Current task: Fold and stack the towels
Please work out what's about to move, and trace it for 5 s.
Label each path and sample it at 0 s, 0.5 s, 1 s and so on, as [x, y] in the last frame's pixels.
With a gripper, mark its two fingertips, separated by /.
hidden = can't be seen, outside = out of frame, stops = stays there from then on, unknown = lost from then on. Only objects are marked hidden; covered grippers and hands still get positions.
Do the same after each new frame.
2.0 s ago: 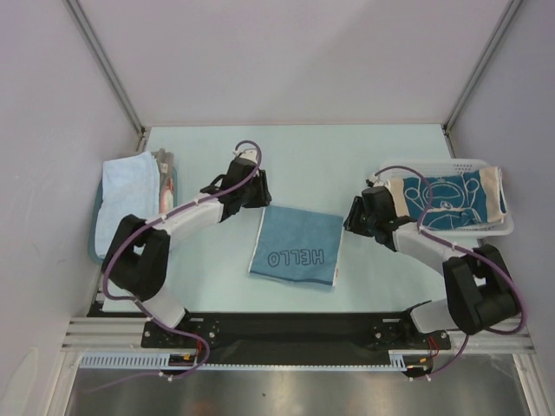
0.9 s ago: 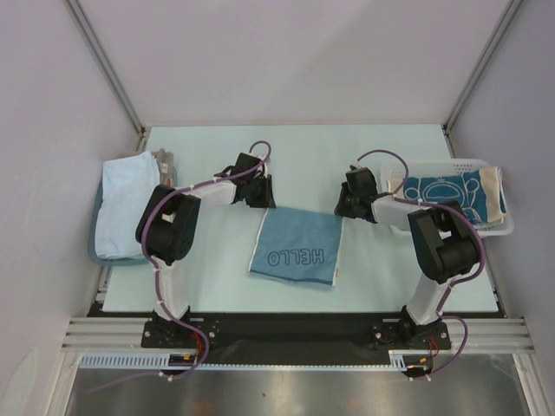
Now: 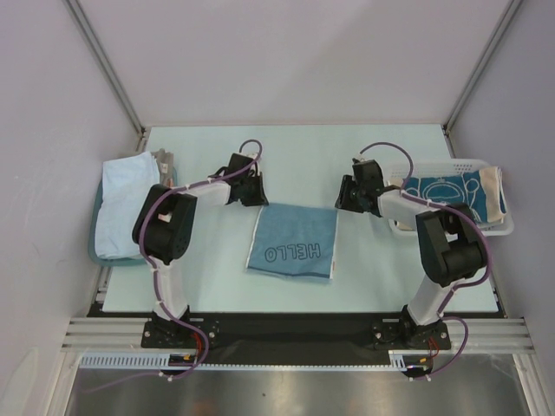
blue HELLO towel: [293, 242] [292, 239] [290, 235] [288, 220] [287, 219] [286, 226] [286, 230] [285, 233] stops
robot's left gripper: [266, 204]/[266, 204] [262, 205]/[262, 205] [261, 199]/[261, 199] [263, 176]/[263, 176] [256, 185]/[256, 185] [251, 199]/[251, 199] [249, 212]/[249, 212] [248, 218]/[248, 218] [248, 227]/[248, 227] [238, 219]/[244, 219] [257, 227]/[264, 227]
robot's right gripper: [336, 205]/[344, 206] [329, 212]/[336, 213] [329, 204]/[329, 204] [331, 187]/[331, 187] [327, 189]/[327, 189] [327, 203]/[327, 203] [326, 214]/[326, 214] [326, 225]/[326, 225] [325, 238]/[325, 238] [325, 239]/[330, 238] [324, 238]/[334, 238]

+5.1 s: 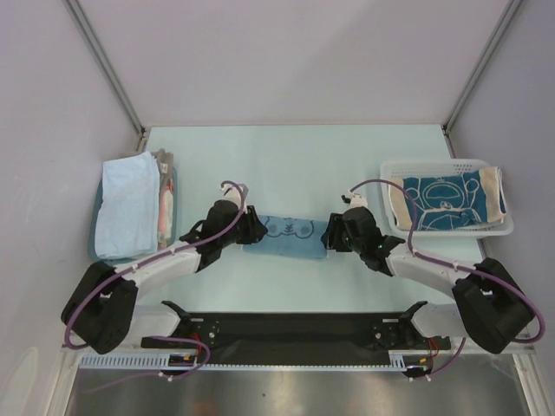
blue HELLO towel: [285, 237] [285, 237] [284, 236] [309, 228] [344, 217] [394, 201] [425, 195] [434, 199] [437, 201] stops
robot's left gripper: [258, 229]/[266, 229] [259, 240]/[264, 240] [264, 225]/[270, 224] [249, 217]/[254, 219] [242, 235]/[247, 237] [243, 241]/[249, 243] [243, 243]/[248, 246] [243, 243]/[249, 247] [233, 236]/[242, 239] [165, 202]/[177, 193] [140, 216]/[148, 205]
robot's right gripper: [323, 237]/[334, 238] [317, 239]/[329, 240] [316, 236]/[316, 236] [326, 226]/[326, 226] [380, 199]/[380, 199] [445, 188]/[445, 188] [466, 188]/[466, 188] [453, 188]/[483, 201] [377, 157]/[407, 167] [300, 218]/[327, 214] [299, 224]/[325, 219]

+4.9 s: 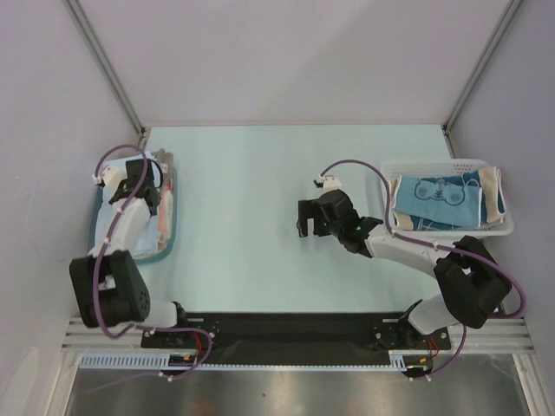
plain light blue towel: [128, 206] [133, 203] [159, 186] [259, 193] [265, 213] stops
robot's left gripper: [137, 216]/[146, 205] [141, 194]/[141, 194] [172, 137]/[172, 137] [247, 164]/[247, 164] [232, 186]/[237, 184] [225, 213]/[228, 212] [225, 229]/[233, 226] [239, 246]/[246, 243] [241, 247]/[250, 244] [247, 241]/[252, 240] [247, 239]/[247, 239]
robot's right gripper: [298, 224]/[325, 219] [298, 222]/[324, 217] [301, 221]/[328, 217] [317, 215]/[344, 213] [311, 222]/[338, 219] [272, 244]/[283, 239] [258, 246]/[268, 241] [266, 248]/[277, 242] [270, 244]/[281, 238] [272, 244]/[283, 237] [281, 241]/[282, 240]

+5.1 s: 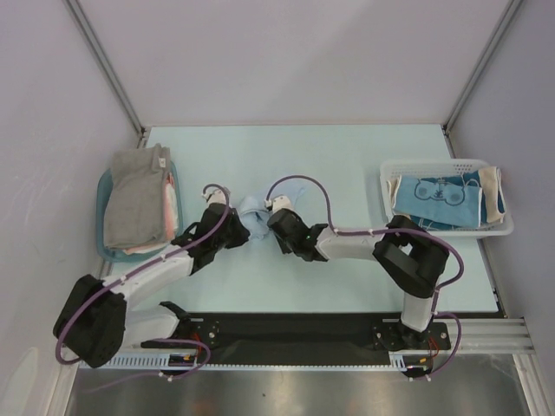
plain light blue towel: [266, 211] [265, 203] [270, 185] [279, 223] [285, 225] [286, 225] [287, 223] [286, 206] [287, 156] [278, 140] [287, 152]
robot's left gripper: [248, 232]/[248, 232] [245, 186]/[245, 186] [243, 167]/[243, 167] [260, 237]/[260, 237] [263, 247]/[267, 247] [267, 248]/[270, 247] [263, 237]/[263, 237] [251, 188]/[251, 188] [227, 97]/[227, 97] [191, 62]/[191, 62] [175, 44]/[175, 44]
robot's right gripper: [285, 238]/[285, 238] [307, 188]/[307, 188] [331, 150]/[331, 150] [332, 197]/[332, 197] [339, 211]/[339, 211] [343, 208]/[343, 208] [353, 197]/[353, 197] [358, 156]/[358, 156] [372, 89]/[372, 89] [379, 65]/[379, 65] [392, 36]/[392, 36]

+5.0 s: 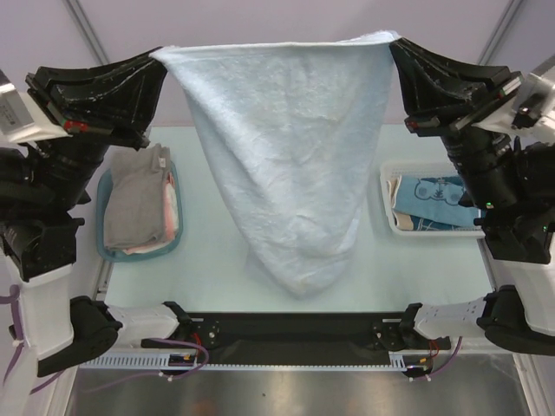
plain light blue towel: [287, 152] [286, 157] [286, 162] [285, 175] [284, 194] [284, 200] [284, 202] stops
robot's left gripper: [173, 47]/[173, 47] [246, 52]/[246, 52] [245, 76]/[245, 76] [244, 109]/[244, 109] [235, 137]/[235, 137] [242, 175]/[242, 175] [239, 176]/[239, 176] [237, 179]/[237, 179] [235, 186]/[235, 186] [238, 211]/[238, 211] [238, 210]/[238, 210]
robot's right gripper: [396, 37]/[396, 37] [350, 49]/[350, 49] [336, 78]/[336, 78] [332, 102]/[332, 102] [327, 138]/[327, 138] [331, 175]/[331, 175] [332, 176]/[332, 176] [331, 179]/[331, 179] [329, 188]/[329, 188] [328, 211]/[328, 211] [328, 206]/[328, 206]

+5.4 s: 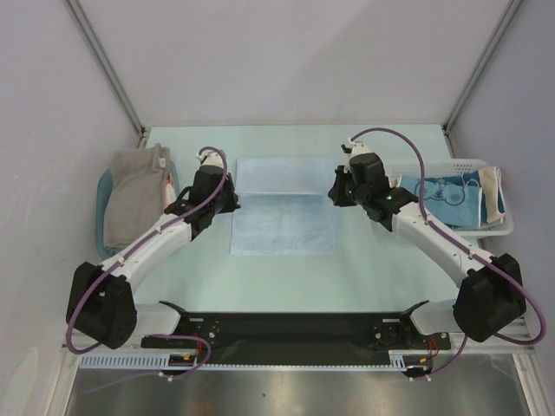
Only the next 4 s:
robot's left gripper: [236, 198]/[236, 198] [234, 206]/[234, 206] [238, 222]/[238, 222] [235, 209]/[235, 209] [232, 227]/[234, 227] [229, 243]/[234, 242] [226, 187]/[235, 184] [230, 171]/[240, 167] [234, 170]/[243, 166]
robot's right gripper: [331, 193]/[331, 193] [330, 201]/[330, 201] [329, 223]/[329, 223] [331, 209]/[331, 209] [331, 225]/[331, 224] [329, 244]/[343, 243] [334, 184]/[348, 187] [331, 165]/[343, 170] [326, 162]/[337, 168]

